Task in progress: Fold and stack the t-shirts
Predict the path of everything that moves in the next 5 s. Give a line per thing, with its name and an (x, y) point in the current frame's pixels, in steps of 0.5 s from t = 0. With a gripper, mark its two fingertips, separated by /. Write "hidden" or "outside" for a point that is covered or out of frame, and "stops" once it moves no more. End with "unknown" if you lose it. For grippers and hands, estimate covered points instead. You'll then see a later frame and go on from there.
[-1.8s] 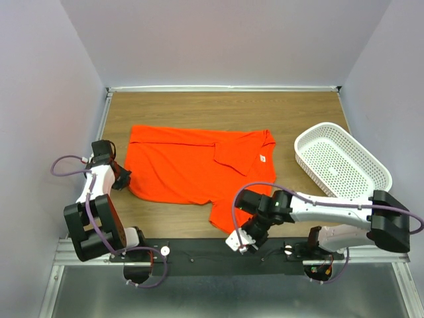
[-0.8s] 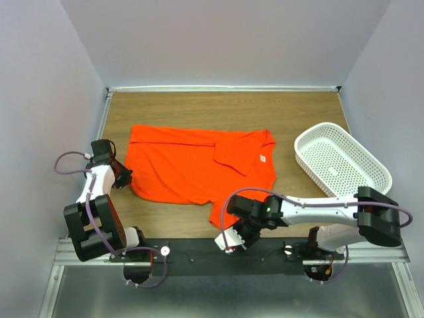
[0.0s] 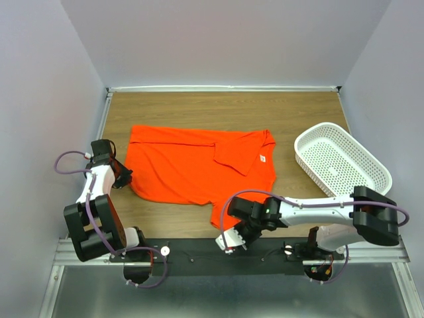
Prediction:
orange t-shirt: (203, 170) (201, 168) (200, 166) (201, 162) (202, 159) (202, 157) stops
robot's left gripper: (130, 180)/(130, 180) (130, 180)/(130, 180) (131, 180)/(131, 180) (131, 179)/(131, 179) (128, 168)/(128, 168) (129, 162)/(129, 162) (130, 161)/(130, 161) (130, 155)/(130, 155) (130, 154)/(130, 154) (124, 148)/(134, 140) (119, 142)/(132, 133)
robot's right gripper: (242, 238)/(242, 238) (236, 198)/(236, 198) (237, 178)/(237, 178) (243, 161)/(243, 161) (247, 153)/(247, 153) (248, 149)/(248, 149) (249, 147)/(249, 147) stops

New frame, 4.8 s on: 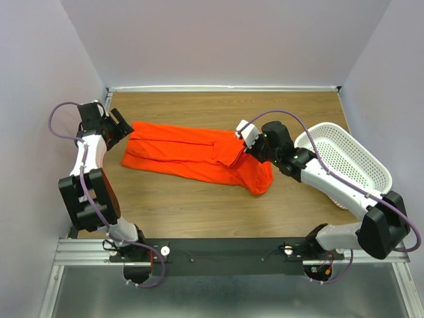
robot's left gripper: (119, 139)/(132, 130) (126, 152)/(131, 148) (132, 153)/(132, 153) (134, 154)/(134, 154) (134, 150)/(134, 150) (134, 149)/(134, 149) (134, 148)/(134, 148) (134, 148)/(134, 148) (134, 148)/(134, 148) stops
robot's right gripper: (252, 147)/(252, 147) (250, 148)/(250, 148) (246, 142)/(246, 142) (239, 134)/(239, 134) (234, 131)/(234, 131) (230, 129)/(230, 129) (228, 129)/(228, 129) (231, 129)/(231, 129) (231, 134)/(238, 123) (224, 149)/(228, 143) (221, 156)/(225, 151)

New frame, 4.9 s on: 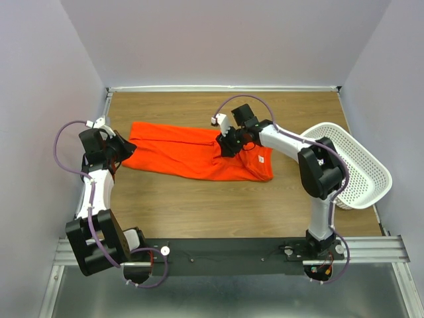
robot's left gripper: (135, 145)/(135, 145) (135, 145)/(135, 145) (135, 145)/(135, 145) (135, 145)/(135, 145) (138, 151)/(138, 150) (138, 165)/(138, 165) (133, 163)/(133, 163) (132, 163)/(132, 163) (131, 164)/(131, 164) (130, 163)/(130, 163) (132, 139)/(132, 139)
robot's right gripper: (221, 156)/(225, 150) (221, 154)/(223, 151) (219, 149)/(219, 149) (202, 142)/(211, 132) (240, 157)/(251, 142) (259, 169)/(270, 159) (259, 177)/(266, 171) (263, 175)/(263, 175) (270, 181)/(270, 181) (272, 186)/(274, 183) (270, 179)/(278, 170)

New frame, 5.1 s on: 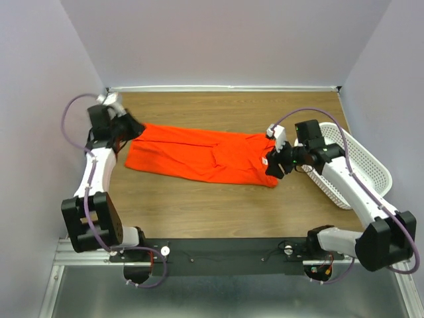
orange t-shirt: (203, 154) (203, 154) (203, 154) (203, 154) (203, 154) (202, 153) (195, 144) (180, 135) stops
robot's left gripper: (142, 127)/(144, 126) (213, 119)/(216, 121) (237, 118)/(240, 121) (232, 128)/(235, 131) (231, 133)/(234, 137) (232, 135)/(232, 135) (209, 114)/(209, 114) (181, 110)/(189, 109) (106, 94)/(123, 87) (89, 137)/(108, 129) (88, 139)/(107, 131)
robot's right gripper: (266, 173)/(272, 163) (271, 167)/(277, 159) (270, 168)/(277, 160) (270, 168)/(277, 160) (270, 168)/(277, 160) (270, 168)/(277, 160) (270, 169)/(276, 161) (266, 174)/(271, 164) (208, 197)/(204, 183) (163, 173)/(162, 161) (165, 170)/(165, 170)

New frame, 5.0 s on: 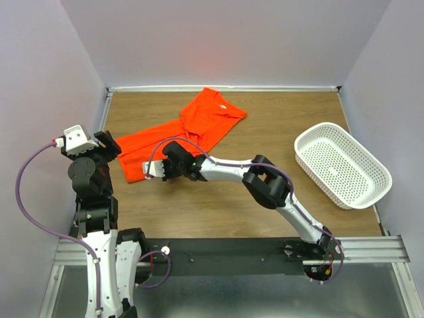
orange t-shirt: (181, 136) (193, 154) (206, 173) (211, 181) (211, 181) (211, 181) (207, 175) (205, 170) stops
robot's left gripper: (88, 139)/(107, 131) (99, 134)/(118, 128) (166, 139)/(176, 138) (179, 125)/(186, 123) (184, 125)/(185, 125) (186, 120)/(186, 120) (188, 110)/(188, 110) (178, 105)/(180, 104) (139, 92)/(153, 89) (126, 121)/(149, 123) (146, 145)/(164, 148)
robot's right gripper: (165, 170)/(165, 170) (212, 203)/(212, 203) (249, 208)/(244, 195) (245, 184)/(249, 169) (243, 186)/(245, 172) (242, 224)/(233, 208) (237, 229)/(228, 216) (238, 210)/(232, 193) (240, 218)/(234, 200) (238, 244)/(228, 232) (234, 239)/(226, 229)

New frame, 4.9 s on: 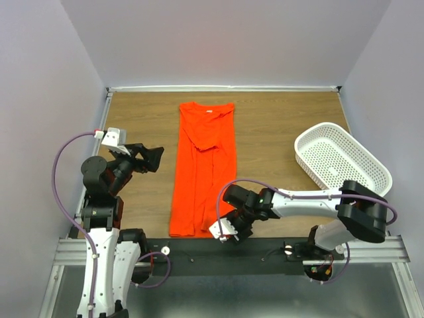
orange t-shirt: (205, 170) (205, 173) (214, 171) stops
robot's left gripper: (144, 143)/(162, 147) (154, 155)/(169, 158) (172, 168)/(182, 171) (200, 198)/(210, 204) (204, 234)/(216, 243) (199, 238)/(212, 244) (200, 243)/(209, 241) (196, 244)/(206, 241) (196, 233)/(204, 229) (200, 230)/(200, 230) (203, 224)/(203, 224)
robot's right gripper: (234, 240)/(226, 228) (229, 233)/(229, 233) (251, 223)/(251, 223) (257, 209)/(256, 192) (257, 222)/(251, 206) (260, 229)/(251, 215) (259, 232)/(250, 220) (258, 231)/(249, 219) (257, 232)/(249, 222) (254, 229)/(251, 225) (248, 220)/(248, 220)

